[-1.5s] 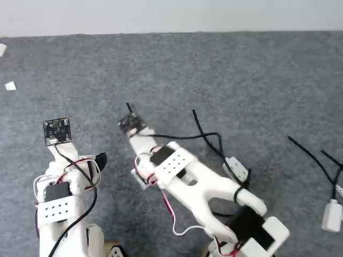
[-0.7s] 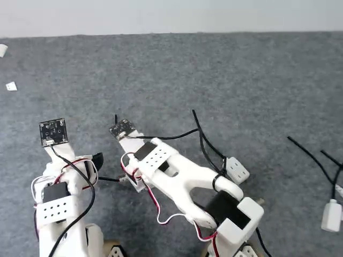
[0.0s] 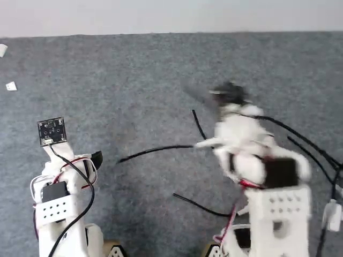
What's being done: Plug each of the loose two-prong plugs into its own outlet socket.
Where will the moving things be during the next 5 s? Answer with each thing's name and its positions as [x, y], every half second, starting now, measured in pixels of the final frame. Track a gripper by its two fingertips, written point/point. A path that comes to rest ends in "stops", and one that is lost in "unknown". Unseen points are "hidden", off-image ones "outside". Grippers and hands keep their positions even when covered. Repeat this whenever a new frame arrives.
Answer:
white outlet socket with black cord: [229, 163] [229, 163] [229, 163] [229, 163] [229, 163] [229, 163] [229, 163] [226, 159] [217, 151] [205, 137] [183, 133]
white outlet socket with black cord: [230, 127] [273, 139] [315, 151] [340, 158] stops
left gripper: [77, 158]/[101, 153] [80, 158]/[104, 153] [83, 157]/[107, 153] [98, 159]/[122, 158] [128, 162]/[152, 167] [120, 159]/[143, 163] [87, 162]/[110, 161] [68, 164]/[90, 160] stops
right gripper: [243, 135]/[229, 146] outside outside outside outside [312, 177]/[296, 182] [268, 169]/[252, 178] [238, 162]/[223, 172] [230, 156]/[215, 164] [217, 145]/[201, 150] [193, 141]/[177, 144]

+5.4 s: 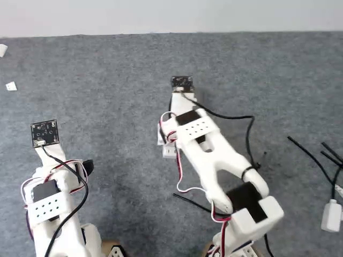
white two-prong plug with black cord: [228, 210] [228, 210] [228, 210] [228, 210] [228, 210] [228, 209] [227, 199] [227, 199] [227, 199] [228, 199] [241, 188]
left gripper: [70, 165]/[92, 161] [71, 166]/[93, 162] [72, 166]/[94, 162] [76, 165]/[99, 162] [80, 165]/[103, 162] stops
right gripper: [178, 146]/[162, 146] [179, 146]/[161, 147] [189, 149]/[170, 150] [235, 165]/[217, 164] [270, 185]/[255, 181] [259, 206]/[248, 200] [262, 199]/[252, 192] [295, 176]/[284, 171] [259, 194]/[248, 187] [258, 191]/[247, 184] [270, 182]/[260, 174]

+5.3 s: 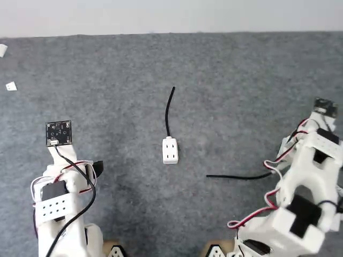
right gripper: [288, 171]/[281, 162] [290, 169]/[281, 168] [291, 167]/[282, 175] [289, 170]/[280, 178] [287, 170]/[280, 179] [286, 169]/[281, 179] [284, 167]/[282, 179] [288, 165]/[287, 178] [293, 162]/[293, 176] [297, 165]/[297, 179] [297, 165]/[297, 178]

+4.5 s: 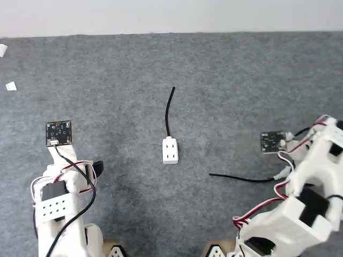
white two-prong plug with black cord: [263, 176] [263, 176] [263, 176] [263, 176] [263, 176] [263, 176] [265, 175] [270, 174] [269, 165] [264, 140] [257, 123]
right gripper: [297, 165]/[297, 179] [297, 165]/[297, 178] [296, 165]/[296, 177] [286, 164]/[288, 178] [279, 163]/[282, 179] [277, 165]/[280, 179] [275, 167]/[279, 179] [280, 169]/[282, 178] [282, 167]/[280, 175] [274, 152]/[267, 155] [260, 141]/[251, 141]

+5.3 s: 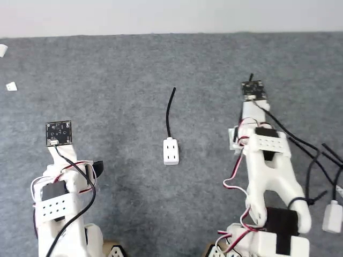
white two-prong plug with black cord: [244, 123] [201, 126] [166, 130] [159, 148] [152, 165] [167, 144] [173, 137] [175, 137] [176, 137] [175, 139] [173, 141]
left gripper: [80, 164]/[102, 162] [81, 166]/[104, 166] [90, 172]/[111, 176] [106, 180]/[124, 190] [123, 187]/[137, 203] [114, 170]/[135, 178] [105, 160]/[129, 161] [96, 152]/[123, 150] [91, 147]/[119, 143] stops
right gripper: [247, 141]/[238, 142] [209, 143]/[200, 146] [178, 146]/[169, 150] [171, 160]/[163, 165] [164, 174]/[157, 181] [176, 155]/[167, 159] [180, 149]/[171, 153] [180, 149]/[172, 153] [181, 150]/[172, 153] [180, 151]/[172, 155] [179, 153]/[171, 157]

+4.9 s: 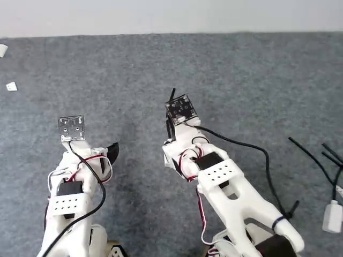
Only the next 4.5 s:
white outlet socket with black cord: [171, 143] [168, 144] [166, 144] [166, 144] [199, 134] [250, 120] hidden hidden [341, 172] [341, 172]
white two-prong plug with black cord: [174, 141] [166, 143] [159, 145] [158, 142] [192, 126] [240, 110] hidden hidden [318, 148] [318, 148]
left gripper: [89, 148]/[118, 143] [89, 148]/[118, 143] [89, 148]/[118, 143] [89, 148]/[118, 143] [89, 148]/[118, 143] [89, 148]/[118, 143] [89, 148]/[118, 143] [87, 149]/[114, 143] [81, 150]/[101, 145] [74, 154]/[84, 152]
right gripper: [180, 153]/[171, 156] [175, 154]/[167, 159] [172, 154]/[163, 160] [174, 152]/[163, 159] [210, 143]/[196, 147] [293, 153]/[280, 154] [342, 187]/[332, 186] outside [322, 172]/[312, 168] [271, 171]/[262, 172]

